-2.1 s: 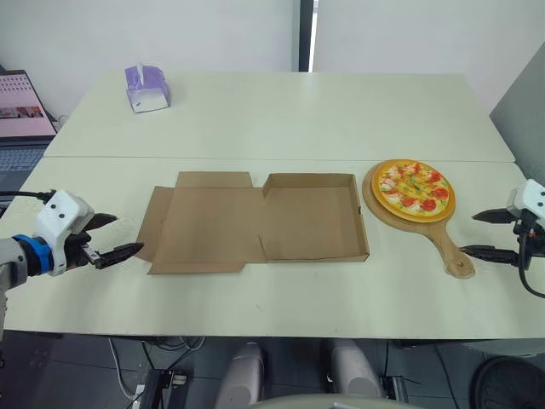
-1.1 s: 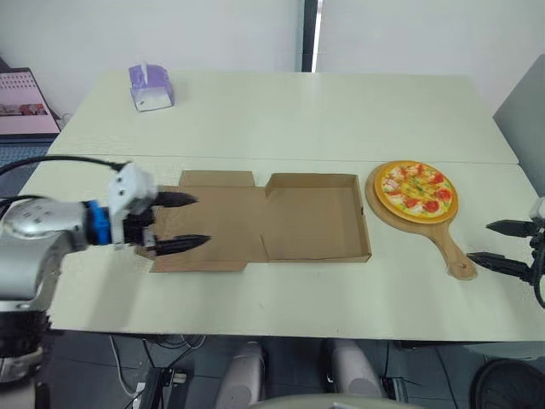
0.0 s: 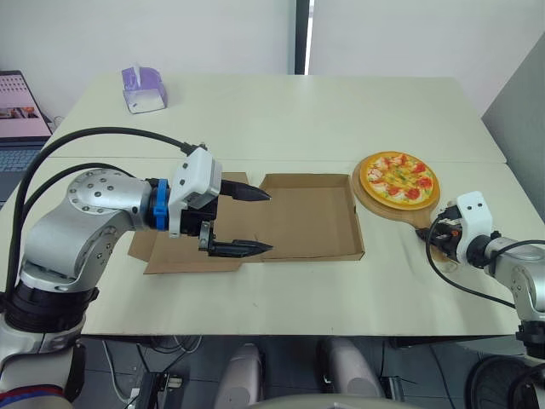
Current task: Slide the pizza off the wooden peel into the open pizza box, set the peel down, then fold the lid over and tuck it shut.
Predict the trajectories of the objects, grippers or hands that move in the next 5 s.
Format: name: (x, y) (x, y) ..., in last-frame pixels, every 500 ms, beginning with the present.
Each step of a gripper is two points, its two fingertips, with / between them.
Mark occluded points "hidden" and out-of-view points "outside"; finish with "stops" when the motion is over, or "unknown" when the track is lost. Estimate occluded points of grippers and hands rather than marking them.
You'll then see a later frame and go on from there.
pizza: (399, 180) (414, 156) (367, 149) (328, 188) (307, 218) (310, 222) (306, 222) (304, 222) (300, 222) (308, 222) (307, 223)
wooden pizza peel: (402, 199) (413, 176) (374, 164) (347, 183) (361, 163) (408, 149) (430, 204) (429, 207) (421, 204) (429, 209) (427, 208)
left gripper: (272, 198)/(273, 247) (253, 184)/(259, 230) (221, 185)/(231, 230) (220, 190)/(230, 236) (224, 190)/(234, 237) (243, 188)/(250, 237) (295, 194)/(294, 249) (273, 197)/(278, 247) (211, 201)/(235, 239) (156, 254)/(155, 267) (167, 240)/(167, 271)
right gripper: (428, 227)/(416, 232) (435, 207)/(424, 212) (427, 181)/(414, 197) (401, 182)/(396, 201) (413, 163)/(408, 182) (459, 165)/(446, 180) (461, 238)/(448, 244) (447, 223)/(431, 237) (417, 163)/(399, 199) (330, 180)/(334, 225) (332, 188)/(337, 233)

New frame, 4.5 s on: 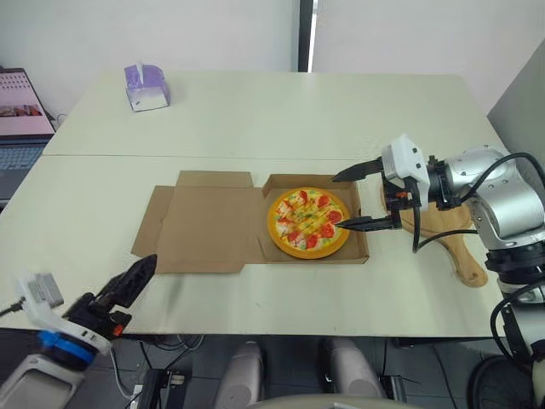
left gripper: (156, 254)/(155, 267) (167, 240)/(167, 271) (160, 246)/(162, 277) (153, 252)/(156, 283) (150, 265)/(159, 296) (165, 251)/(173, 283) (174, 230)/(177, 260) (175, 237)/(177, 248) (170, 246)/(172, 255) (171, 248)/(174, 264) (173, 243)/(176, 255)
right gripper: (330, 180)/(334, 225) (332, 188)/(337, 233) (330, 190)/(337, 235) (329, 191)/(336, 237) (327, 192)/(335, 239) stops

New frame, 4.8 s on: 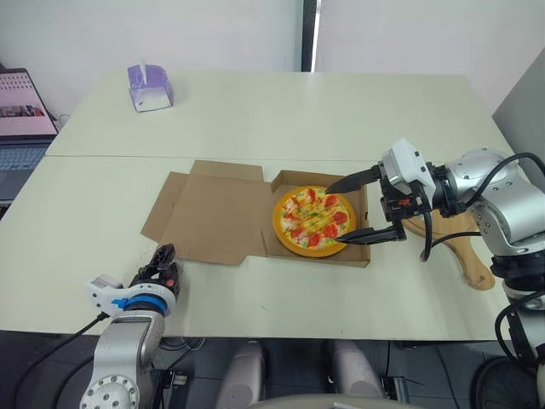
pizza: (314, 222) (316, 222) (308, 222) (291, 226) (308, 230) (321, 238) (326, 237) (326, 235) (324, 234) (316, 215) (313, 208)
cardboard pizza box: (256, 216) (257, 214) (248, 213) (242, 194) (276, 184) (313, 184) (332, 176) (333, 175) (332, 175) (326, 152) (324, 151)
left gripper: (172, 244)/(175, 260) (173, 243)/(177, 249) (168, 241)/(171, 246) (163, 189)/(163, 194) (205, 156)/(203, 160) (256, 137)/(253, 139) (283, 119)/(279, 121) (288, 118)/(284, 120) (286, 120)/(282, 122) (281, 94)/(278, 97) (276, 97)/(273, 99)
right gripper: (324, 192)/(333, 239) (324, 192)/(333, 239) (328, 171)/(326, 213) (333, 183)/(339, 195) (364, 211)/(368, 216) (379, 232)/(382, 238) (409, 145)/(392, 163) (414, 112)/(388, 129) (400, 119)/(389, 125) (391, 95)/(386, 99) (388, 98)/(384, 101)

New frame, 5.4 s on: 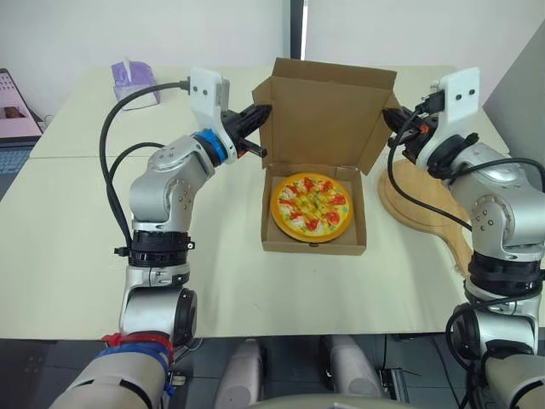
cardboard pizza box: (322, 156) (318, 166) (315, 172) (317, 177) (319, 182) (321, 186) (321, 193) (320, 201) (318, 208) stops
left gripper: (272, 106)/(269, 108) (266, 119)/(263, 122) (261, 128)/(259, 131) (262, 134)/(260, 136) (267, 139)/(264, 142) (272, 145)/(269, 147) (267, 153)/(268, 161) (260, 162)/(267, 177) (254, 170)/(265, 193) (208, 136)/(221, 154) (217, 154)/(229, 174)
right gripper: (387, 108)/(382, 111) (381, 121)/(376, 123) (377, 126)/(371, 128) (384, 132)/(371, 136) (394, 143)/(373, 150) (405, 155)/(374, 165) (389, 155)/(365, 163) (366, 152)/(353, 157) (343, 148)/(341, 152) (344, 160)/(341, 163) (344, 158)/(342, 162)

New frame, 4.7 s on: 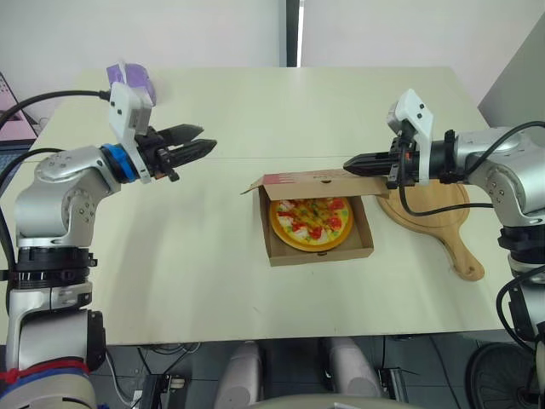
cardboard pizza box: (317, 212) (319, 211) (318, 207) (318, 185) (319, 169) (319, 164) (317, 162) stops
left gripper: (204, 129)/(217, 141) (227, 170)/(238, 195) (244, 173)/(249, 182) (253, 156)/(256, 158) (254, 141)/(258, 144) (254, 138)/(257, 140) (252, 136)/(254, 138) (249, 136)/(253, 139) (242, 137)/(250, 141) (240, 128)/(254, 137) (253, 130)/(257, 132)
right gripper: (345, 164)/(342, 167) (343, 155)/(341, 158) (342, 144)/(340, 148) (394, 127)/(383, 136) (411, 124)/(395, 135) (383, 132)/(365, 140) (397, 128)/(374, 141) (380, 121)/(353, 136) (366, 126)/(360, 129) stops

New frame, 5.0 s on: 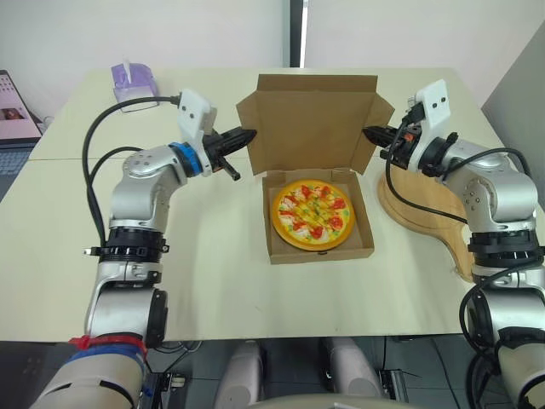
pizza: (313, 215) (324, 203) (327, 200) (323, 203) (320, 206) (314, 208) stops
cardboard pizza box: (315, 163) (331, 156) (336, 158) (333, 165) (329, 172) (322, 178) (318, 182) (320, 188) (319, 192) (319, 197) (315, 205)
left gripper: (253, 130)/(257, 132) (273, 125)/(277, 128) (280, 128)/(284, 130) (279, 134)/(282, 136) (278, 141)/(281, 142) (273, 141)/(277, 143) (271, 143)/(274, 145) (274, 146)/(277, 148) (274, 149)/(277, 151) (271, 155)/(275, 157) (244, 181)/(256, 195)
right gripper: (368, 127)/(362, 130) (386, 123)/(381, 125) (392, 126)/(387, 128) (390, 134)/(385, 135) (388, 141)/(383, 143) (381, 152)/(376, 153) (375, 158)/(369, 159) (367, 175)/(359, 174) (407, 171)/(390, 176) (393, 148)/(380, 154) (360, 162)/(357, 165)

